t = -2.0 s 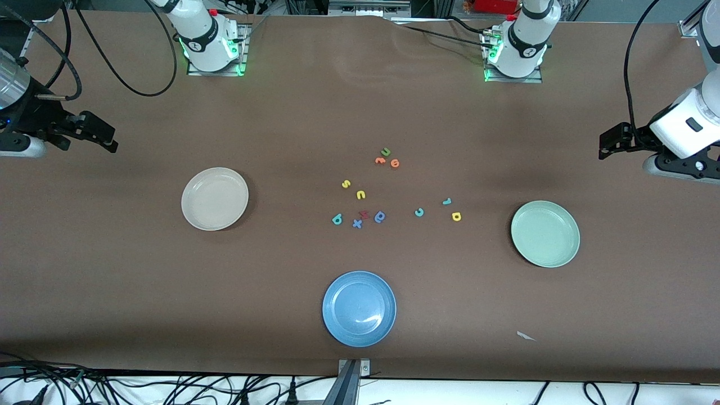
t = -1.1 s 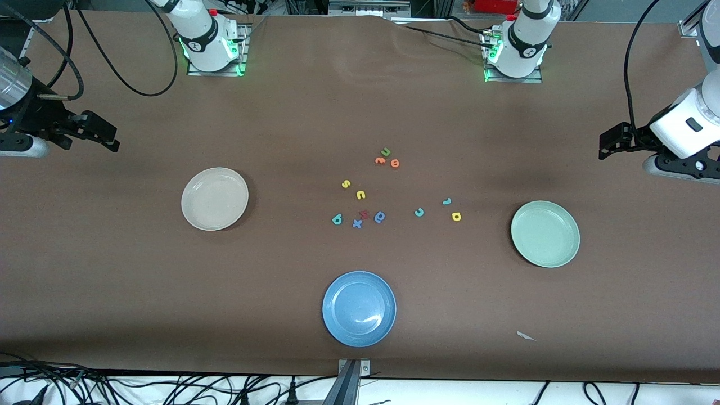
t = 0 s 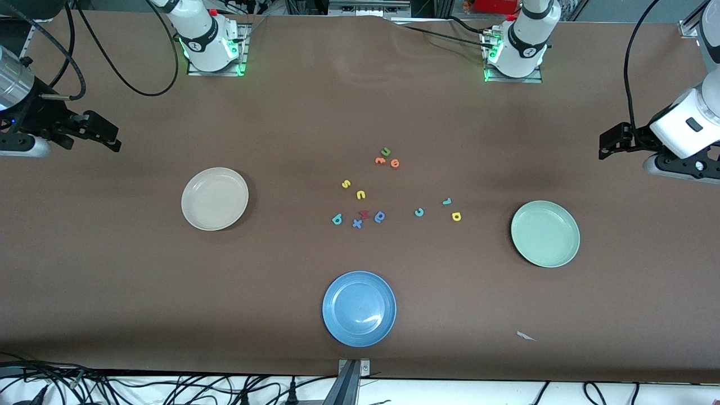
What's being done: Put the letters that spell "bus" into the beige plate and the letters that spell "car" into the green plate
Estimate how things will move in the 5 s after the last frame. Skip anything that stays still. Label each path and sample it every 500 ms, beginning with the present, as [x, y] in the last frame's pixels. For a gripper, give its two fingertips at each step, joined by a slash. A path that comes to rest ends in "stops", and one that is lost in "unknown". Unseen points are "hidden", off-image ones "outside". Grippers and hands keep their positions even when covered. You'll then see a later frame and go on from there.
robot's right gripper: [74, 146]/[118, 149] [75, 146]/[118, 149] [75, 146]/[118, 149] [76, 144]/[120, 147] [76, 144]/[120, 147] [77, 144]/[120, 147] [77, 144]/[120, 147] [77, 144]/[120, 147] [77, 144]/[120, 147] [80, 144]/[124, 146] [138, 154]/[179, 151]

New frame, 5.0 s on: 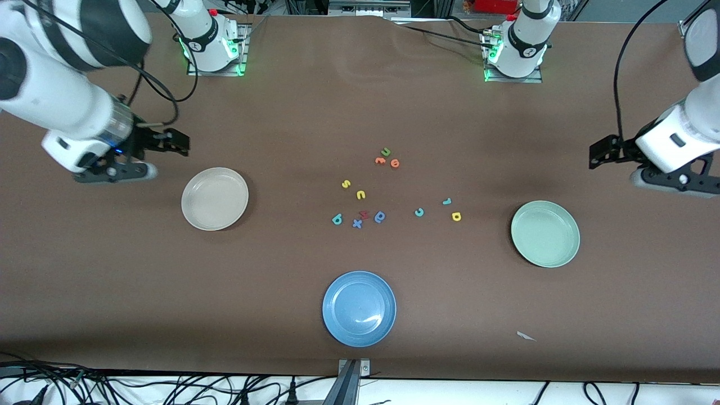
robot's left gripper: [591, 165]/[635, 172] [530, 199]/[568, 203] [470, 215]/[502, 212] [445, 225]/[473, 218] [443, 223]/[469, 216] [446, 218]/[466, 214] [451, 218]/[461, 215] [453, 218]/[461, 216] [494, 220]/[503, 221] [547, 225]/[557, 227] [522, 227]/[551, 234]
robot's right gripper: [145, 157]/[185, 153] [228, 177]/[263, 180] [295, 186]/[322, 201] [323, 197]/[344, 217] [330, 210]/[349, 231] [331, 217]/[347, 235] [331, 219]/[341, 231] [331, 221]/[336, 227] [287, 220]/[294, 225] [221, 210]/[230, 213] [202, 197]/[218, 202]

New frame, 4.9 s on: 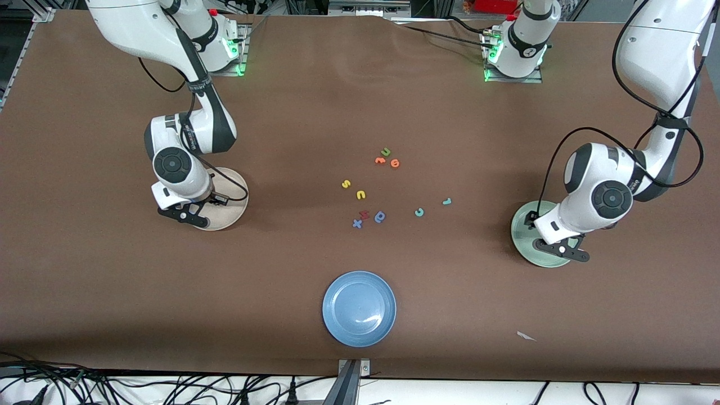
yellow letter s: [345, 183] [345, 183] [345, 183] hidden [345, 183] [345, 183] [345, 183] hidden hidden hidden [234, 189]
robot's left gripper: [530, 226]/[555, 233] [480, 220]/[509, 222] [442, 208]/[468, 205] [434, 202]/[459, 197] [435, 201]/[454, 197] [438, 200]/[452, 198] [441, 200]/[450, 198] [442, 200]/[450, 199] [450, 203]/[459, 202] [507, 219]/[516, 221] [533, 225]/[552, 230]
robot's right gripper: [203, 199]/[214, 203] [237, 181]/[264, 194] [301, 174]/[319, 193] [330, 177]/[342, 193] [339, 178]/[349, 190] [343, 181]/[346, 186] [338, 185]/[342, 189] [286, 187]/[291, 192] [227, 189]/[233, 192] [224, 179]/[242, 189] [291, 167]/[313, 181]

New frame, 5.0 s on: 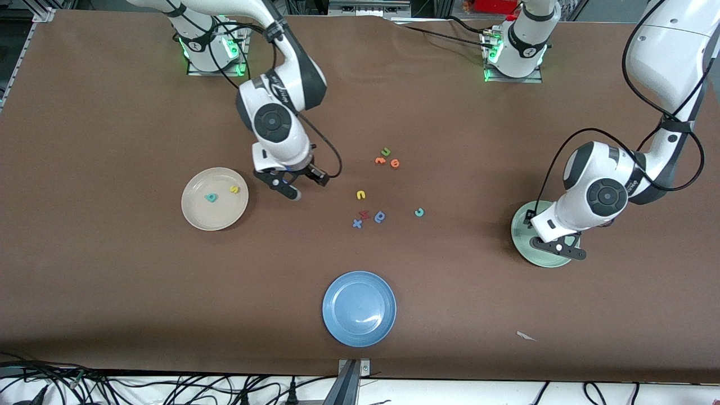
teal letter c: [420, 211] [420, 211] hidden hidden hidden hidden hidden hidden hidden hidden [538, 239]
robot's left gripper: [530, 225]/[551, 231] [466, 222]/[496, 223] [419, 216]/[447, 210] [409, 213]/[433, 204] [411, 212]/[428, 205] [413, 216]/[423, 211] [414, 215]/[421, 212] [427, 219]/[436, 216] [497, 232]/[506, 232] [531, 235]/[548, 239] [538, 243]/[572, 249]
robot's right gripper: [295, 167]/[317, 182] [338, 182]/[356, 197] [349, 188]/[364, 203] [355, 188]/[366, 197] [355, 188]/[366, 198] [355, 188]/[366, 198] [355, 191]/[365, 200] [353, 195]/[361, 202] [348, 200]/[354, 206] [345, 200]/[352, 206] [305, 201]/[313, 207]

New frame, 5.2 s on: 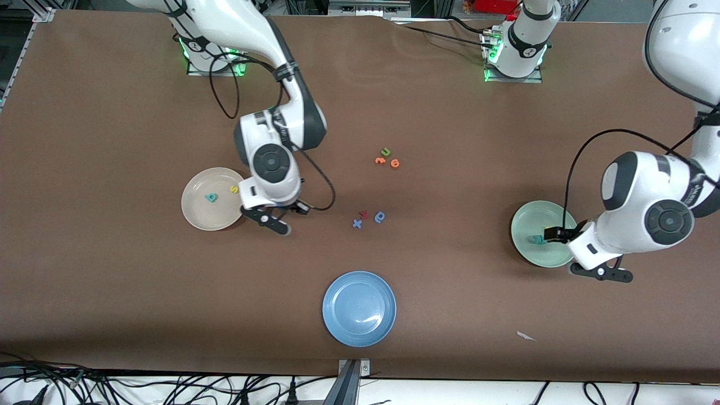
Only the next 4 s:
yellow letter u: hidden [234, 208] hidden [223, 191] stops
robot's left gripper: [551, 237]/[586, 242] [572, 222]/[609, 227] [601, 181]/[645, 189] [614, 156]/[662, 163] [615, 157]/[662, 163] [617, 158]/[664, 164] [616, 158]/[662, 164] [609, 157]/[656, 164] [609, 157]/[656, 164]
robot's right gripper: [281, 204]/[290, 209] [218, 196]/[229, 199] [193, 186]/[223, 193] [136, 179]/[174, 183] [110, 170]/[151, 172] [114, 155]/[157, 155] [111, 152]/[154, 154] [79, 146]/[123, 149] [83, 139]/[125, 141]

